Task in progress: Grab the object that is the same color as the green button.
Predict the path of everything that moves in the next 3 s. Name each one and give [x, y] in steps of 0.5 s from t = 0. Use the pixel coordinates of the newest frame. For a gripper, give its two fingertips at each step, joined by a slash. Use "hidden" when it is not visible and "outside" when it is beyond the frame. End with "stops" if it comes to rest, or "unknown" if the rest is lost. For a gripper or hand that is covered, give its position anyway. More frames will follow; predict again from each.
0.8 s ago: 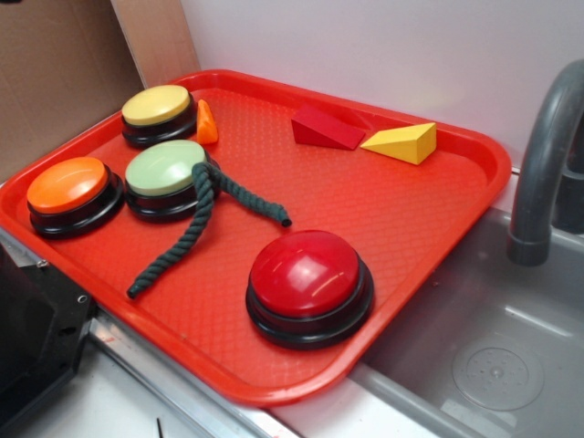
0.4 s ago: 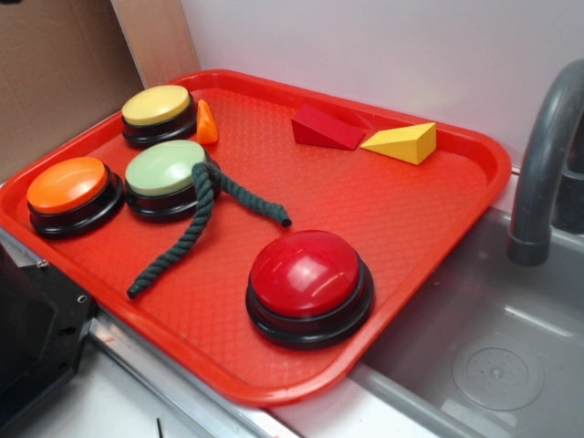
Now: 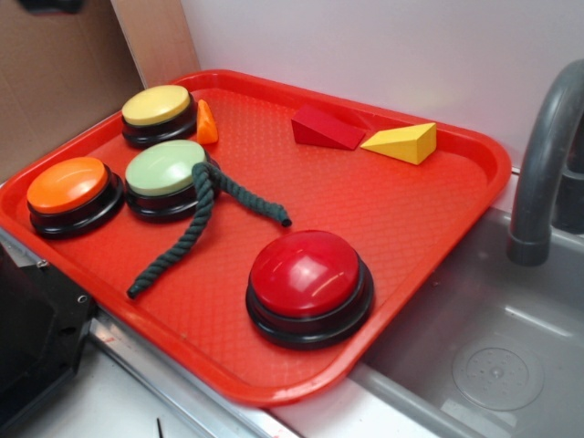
dark green rope: [206, 215] [206, 215] [206, 215] [206, 215] [207, 217] [203, 198] [165, 128]
robot's right gripper: [8, 18]/[78, 19] [38, 44]/[123, 23] [139, 136]/[216, 118] [188, 176]/[262, 162] [196, 210]/[258, 199] [206, 214]/[234, 210] [154, 117]/[178, 118]

